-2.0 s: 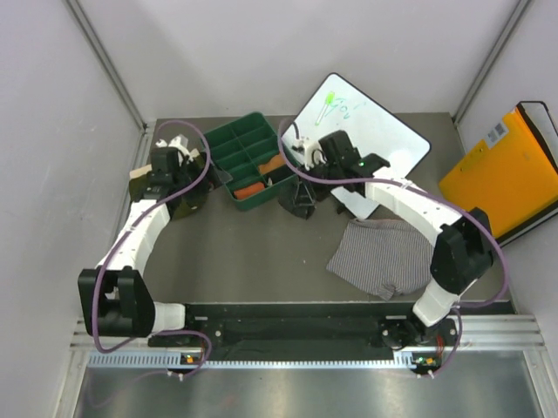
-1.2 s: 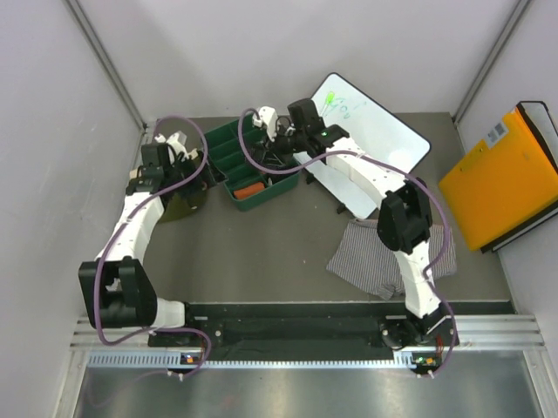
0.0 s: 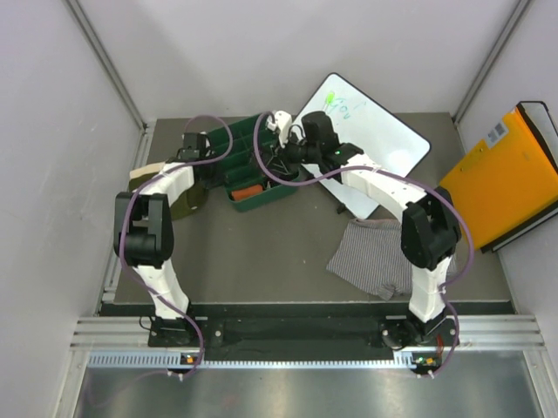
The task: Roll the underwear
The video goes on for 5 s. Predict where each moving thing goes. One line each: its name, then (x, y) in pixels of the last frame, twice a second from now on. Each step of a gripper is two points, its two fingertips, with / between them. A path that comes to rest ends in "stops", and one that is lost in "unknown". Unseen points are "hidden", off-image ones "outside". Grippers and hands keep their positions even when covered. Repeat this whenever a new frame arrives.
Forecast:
rolled dark striped underwear: (266, 162) (264, 165) (261, 178) (266, 201) (273, 200) (274, 201) (274, 202) (274, 202) (273, 196) (270, 183) (270, 176)
green divided organizer tray: (250, 162) (251, 174) (250, 193) (254, 204) (255, 205) (255, 205) (255, 205) (255, 206) (255, 200) (255, 188) (255, 181)
robot's left gripper: (223, 183)/(226, 182) (219, 190)/(220, 189) (213, 208)/(214, 208) (217, 215)/(218, 215) (217, 216)/(218, 216) (218, 216)/(219, 216) (217, 217)/(218, 217) (217, 218)/(218, 218) (217, 218)/(218, 217) (218, 198)/(219, 198) (193, 190)/(220, 183)
robot's right gripper: (268, 165)/(269, 163) (265, 168)/(267, 166) (263, 181)/(264, 179) (267, 201)/(267, 199) (275, 198)/(275, 196) (273, 202)/(273, 200) (274, 209)/(274, 206) (274, 209)/(277, 197) (276, 198)/(285, 178) (295, 196)/(309, 177) (306, 200)/(322, 179)

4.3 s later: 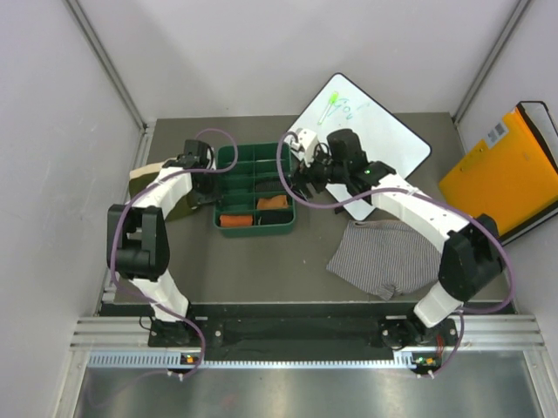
olive green underwear with cream waistband: (167, 187) (169, 187) (170, 186) (171, 186) (171, 186) (173, 198) (184, 219) (217, 250) (255, 247) (281, 245) (283, 241)
rolled dark striped underwear: (270, 185) (270, 179) (270, 172) (269, 170) (269, 170) (269, 170) (261, 161) (252, 152) stops
green divided organizer tray: (255, 190) (255, 183) (255, 177) (255, 175) (255, 175) (255, 175) (245, 168) (238, 160) stops
robot's left gripper: (217, 205)/(218, 204) (200, 191)/(225, 185) (173, 214)/(194, 203) (173, 218)/(188, 209) (180, 209)/(180, 209) (189, 220)/(189, 220) (200, 236)/(200, 236) (238, 252)/(238, 252) (297, 245)/(297, 245) (297, 241)/(324, 237) (233, 250)/(258, 240)
robot's right gripper: (290, 191)/(303, 171) (305, 202)/(321, 182) (306, 206)/(322, 186) (305, 207)/(321, 186) (297, 218)/(310, 199) (279, 236)/(292, 224) (268, 213)/(283, 200) (268, 200)/(284, 187) (302, 199)/(324, 189) (328, 212)/(351, 200) (288, 278)/(301, 259)

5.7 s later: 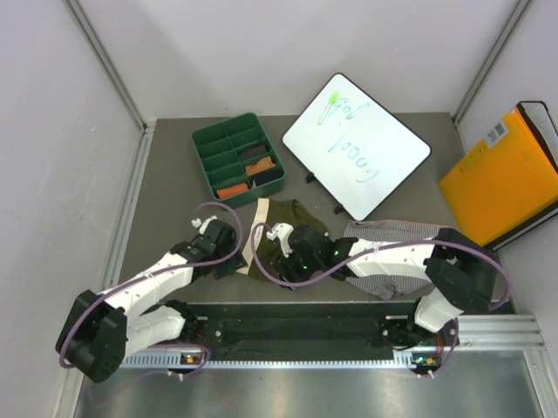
robot's left gripper: (232, 271)/(245, 264) (241, 270)/(243, 269) (244, 268)/(244, 268) (246, 267)/(246, 267) (245, 266)/(245, 266) (245, 268)/(245, 268) (238, 270)/(238, 270) (240, 256)/(240, 256) (245, 227)/(245, 227) (247, 219)/(247, 219) (249, 214)/(249, 214)
robot's right gripper: (281, 284)/(291, 271) (279, 279)/(283, 274) (284, 282)/(285, 281) (269, 295)/(278, 275) (275, 291)/(283, 271) (282, 283)/(286, 273) (282, 289)/(282, 289) (283, 268)/(283, 268) (289, 237)/(289, 237) (290, 229)/(290, 229) (291, 220)/(291, 220)

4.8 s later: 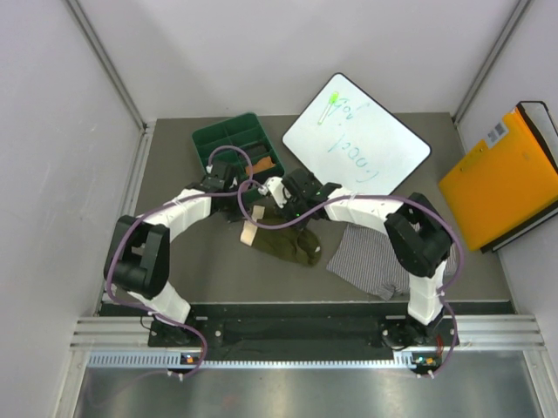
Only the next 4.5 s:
robot's left gripper: (248, 217)/(248, 217) (251, 210)/(251, 210) (246, 211)/(262, 203) (246, 214)/(265, 205) (243, 225)/(256, 221) (246, 231)/(250, 229) (242, 241)/(248, 240) (230, 224)/(251, 219) (246, 211)/(267, 208) (253, 209)/(273, 209)
robot's right gripper: (291, 224)/(291, 224) (294, 216)/(294, 216) (293, 220)/(303, 207) (297, 210)/(316, 196) (306, 253)/(321, 248) (306, 249)/(310, 248) (316, 245)/(317, 244) (305, 218)/(323, 209) (306, 230)/(327, 225) (298, 241)/(317, 240)

